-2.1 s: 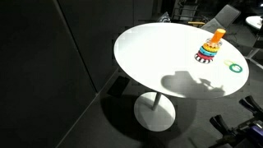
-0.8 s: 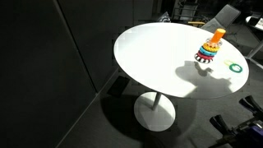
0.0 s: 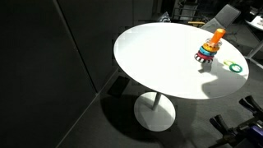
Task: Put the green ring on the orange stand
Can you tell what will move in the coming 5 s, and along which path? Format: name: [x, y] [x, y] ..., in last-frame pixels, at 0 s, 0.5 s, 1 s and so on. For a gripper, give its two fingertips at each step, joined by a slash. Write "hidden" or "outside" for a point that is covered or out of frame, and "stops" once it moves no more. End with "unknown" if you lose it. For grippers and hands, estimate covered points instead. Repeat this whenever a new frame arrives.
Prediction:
gripper: outside/[248, 21] [261, 27]/[246, 28] [261, 27]/[245, 29] [261, 34]/[246, 35] [261, 44]/[243, 45] [254, 53]/[237, 54] [252, 60]/[235, 60] [250, 63]/[233, 64] [247, 64]/[231, 64] [246, 66]/[230, 66] [245, 67]/[229, 67]

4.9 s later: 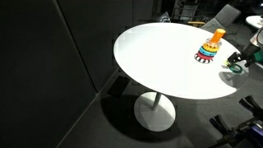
dark green ring: [235, 68] [237, 69] [238, 62] [239, 54] [241, 41] [241, 29] [237, 22] [231, 24] [225, 27] [223, 28] [222, 30]
gripper: [245, 67]/[229, 67] [242, 68]/[229, 68] [241, 66]/[230, 66] [243, 56]/[231, 55] [245, 43]/[233, 43] [245, 29]/[233, 29] [240, 23]/[229, 23] [235, 25]/[224, 25] [228, 28]/[217, 27] [227, 30]/[216, 29] [226, 30]/[215, 29]

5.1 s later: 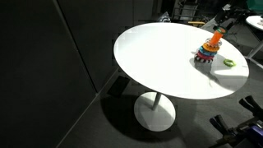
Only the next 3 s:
dark green ring: [221, 30] [220, 34] [218, 37] [216, 40] stops
gripper: [225, 31]/[214, 30] [222, 34]/[211, 34] [224, 36]/[209, 35] [233, 36]/[217, 36] [255, 29]/[237, 31] outside/[257, 18] outside

